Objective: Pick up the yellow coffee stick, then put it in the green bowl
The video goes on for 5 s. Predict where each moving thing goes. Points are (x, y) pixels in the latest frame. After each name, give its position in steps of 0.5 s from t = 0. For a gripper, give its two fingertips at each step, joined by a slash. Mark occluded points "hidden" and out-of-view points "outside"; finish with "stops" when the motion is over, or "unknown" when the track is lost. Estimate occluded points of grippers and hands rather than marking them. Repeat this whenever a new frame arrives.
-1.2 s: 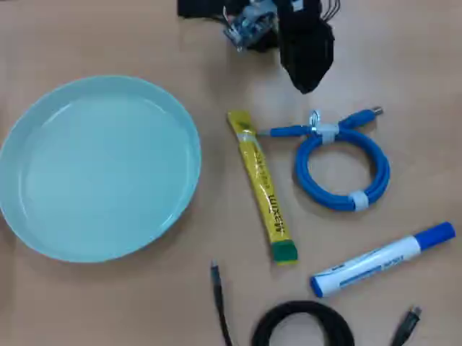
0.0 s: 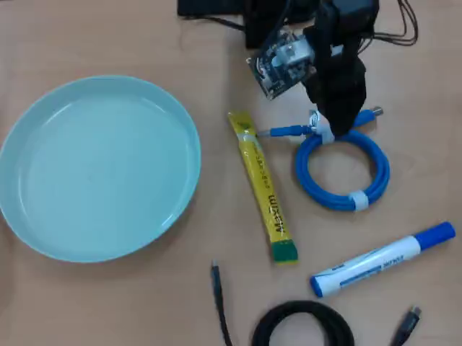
yellow coffee stick: (263, 187) (263, 187) (263, 187) (263, 187) (264, 187) (267, 186) (270, 184) (278, 175) (289, 166) (302, 156) (303, 125)
coiled blue USB cable: (339, 161) (339, 161) (339, 161) (339, 161) (341, 162) (344, 162) (347, 162) (351, 161) stops
gripper: (341, 135)/(324, 105) (293, 161)/(305, 109) (268, 192)/(304, 149) (239, 168)/(293, 146) (236, 174)/(286, 154) (239, 205)/(290, 186) (261, 199)/(285, 191) (276, 172)/(279, 171) (278, 157)/(280, 157) (291, 155)/(294, 153) (290, 128)/(293, 127)

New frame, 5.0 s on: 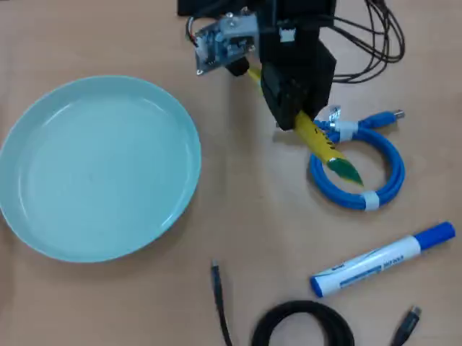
yellow coffee stick: (303, 125) (271, 111) (239, 97) (204, 112) (168, 127) (133, 143) (126, 150) (123, 155) stops
gripper: (290, 128)/(293, 127) (265, 94)/(268, 93) (228, 107)/(231, 106) (174, 111)/(177, 110) (134, 135)/(137, 134) (123, 150)/(126, 149) (118, 159)/(126, 155) (71, 174)/(126, 150) (128, 164)/(173, 126) (210, 136)/(235, 87) (264, 116)/(270, 80)

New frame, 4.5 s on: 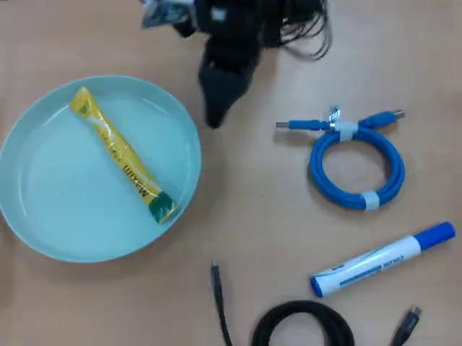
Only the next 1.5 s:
gripper: (210, 136)/(235, 87) (264, 116)/(270, 80) (267, 126)/(271, 98) (275, 119)/(271, 103)

